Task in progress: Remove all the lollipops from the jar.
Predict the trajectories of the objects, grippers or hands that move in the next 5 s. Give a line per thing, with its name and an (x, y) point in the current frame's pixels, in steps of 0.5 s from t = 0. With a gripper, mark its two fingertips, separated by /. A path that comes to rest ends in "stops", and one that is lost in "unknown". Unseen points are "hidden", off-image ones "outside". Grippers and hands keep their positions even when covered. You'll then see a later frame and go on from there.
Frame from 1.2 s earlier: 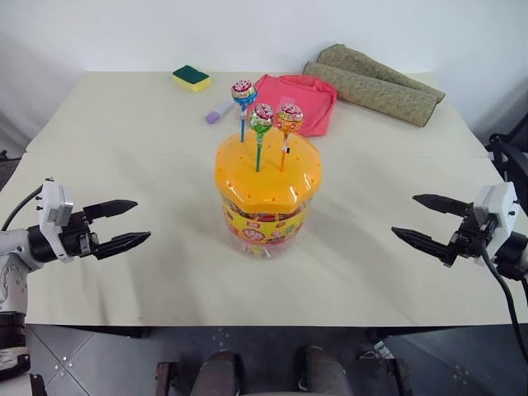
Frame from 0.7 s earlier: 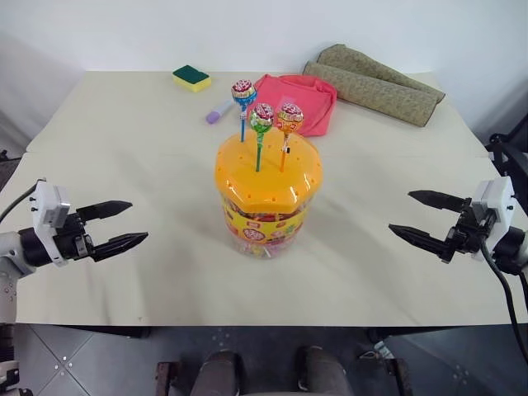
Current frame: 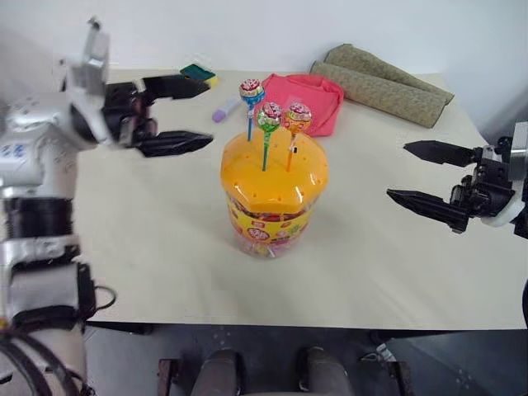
blue lollipop: (251, 107) (253, 101) (243, 63) (193, 76) (134, 188) (125, 204) (122, 206) (119, 206) stops
orange lollipop: (295, 134) (296, 131) (295, 130) (291, 132) (292, 131) (292, 131) (288, 131) (285, 129) (282, 121) (330, 82) (410, 105)
green lollipop: (267, 134) (269, 131) (266, 129) (262, 129) (264, 129) (264, 129) (260, 128) stops
left gripper: (210, 86)/(214, 139) (243, 92)/(245, 119) (242, 62)/(245, 70) (193, 73)/(196, 77) (145, 187)/(147, 189) (148, 167)/(162, 178) (162, 131)/(174, 162) (175, 139)/(169, 182) (176, 148)/(165, 193) (175, 148)/(164, 193) (165, 148)/(158, 193)
right gripper: (403, 147)/(386, 191) (407, 146)/(388, 194) (418, 142)/(396, 192) (417, 137)/(397, 187) (398, 141)/(382, 188) (392, 139)/(377, 184) (370, 130)/(355, 182) (310, 132)/(303, 182) (273, 132)/(271, 160) (315, 96)/(313, 100) (396, 116)/(393, 120)

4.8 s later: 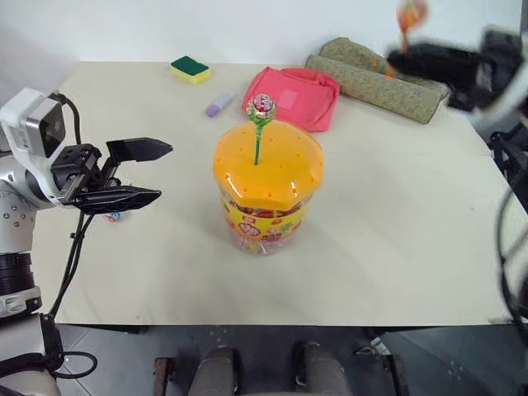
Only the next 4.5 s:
orange lollipop: (408, 37) (412, 207) (408, 213) (404, 215) stops
green lollipop: (260, 126) (252, 125) (251, 125) (252, 125) (247, 126) (251, 97) (267, 23) (335, 97) (403, 171) (450, 232)
left gripper: (173, 148)/(162, 193) (153, 147)/(152, 193) (151, 153)/(149, 199) (154, 142)/(152, 190) (160, 143)/(157, 190) (160, 145)/(157, 193) (158, 147)/(154, 196) (159, 146)/(158, 191) (160, 146)/(161, 186) (150, 144)/(158, 177)
right gripper: (389, 54)/(387, 59) (406, 210)/(403, 212) (418, 199)/(398, 211) (380, 129)/(360, 164) (277, 126)/(274, 173) (234, 93)/(235, 128) (249, 17)/(247, 29) (324, 88)/(313, 97) (399, 159)/(379, 165) (466, 202)/(436, 210)

